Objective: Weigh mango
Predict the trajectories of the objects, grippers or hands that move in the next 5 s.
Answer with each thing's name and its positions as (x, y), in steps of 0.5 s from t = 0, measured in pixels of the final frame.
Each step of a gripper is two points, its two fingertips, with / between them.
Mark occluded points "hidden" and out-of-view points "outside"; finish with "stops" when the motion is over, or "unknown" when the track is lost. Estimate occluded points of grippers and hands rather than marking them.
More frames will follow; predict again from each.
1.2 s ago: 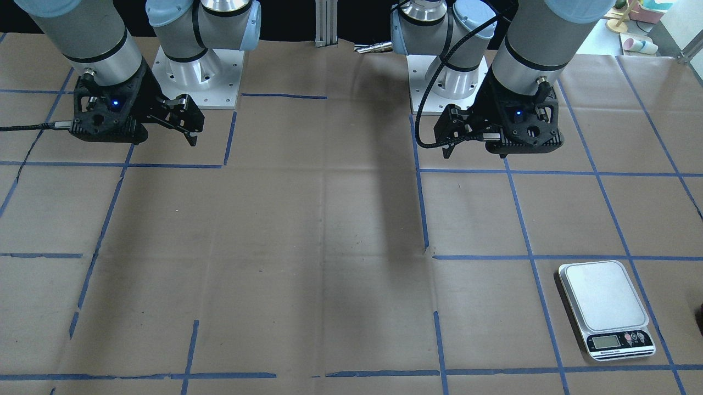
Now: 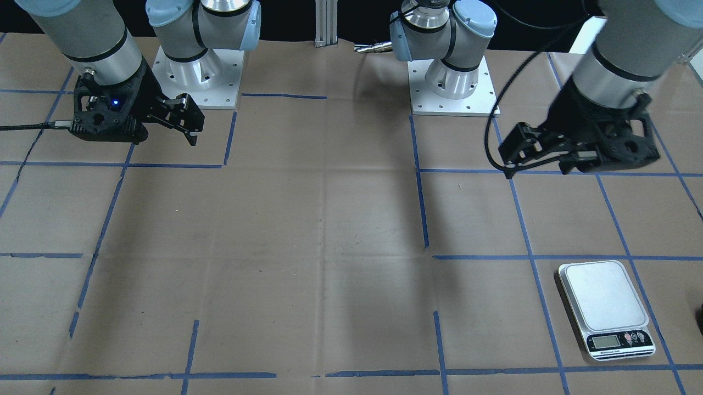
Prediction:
robot's left gripper: (559, 171)/(508, 174) (701, 216)/(653, 221) outside outside outside outside outside/(702, 331) outside outside outside (644, 287)/(618, 290)

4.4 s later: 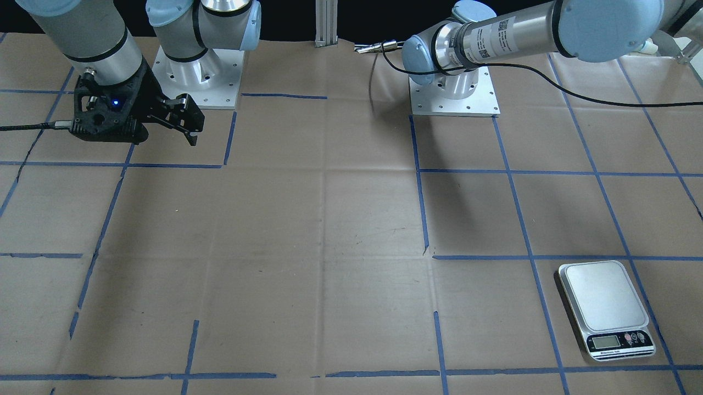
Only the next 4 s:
robot's left gripper: outside (652, 285)/(625, 289) (632, 294)/(606, 297) (628, 294)/(601, 297) (661, 286)/(620, 291) (655, 217)/(609, 225) (556, 155)/(511, 166) (502, 152)/(455, 161) (498, 154)/(451, 161)

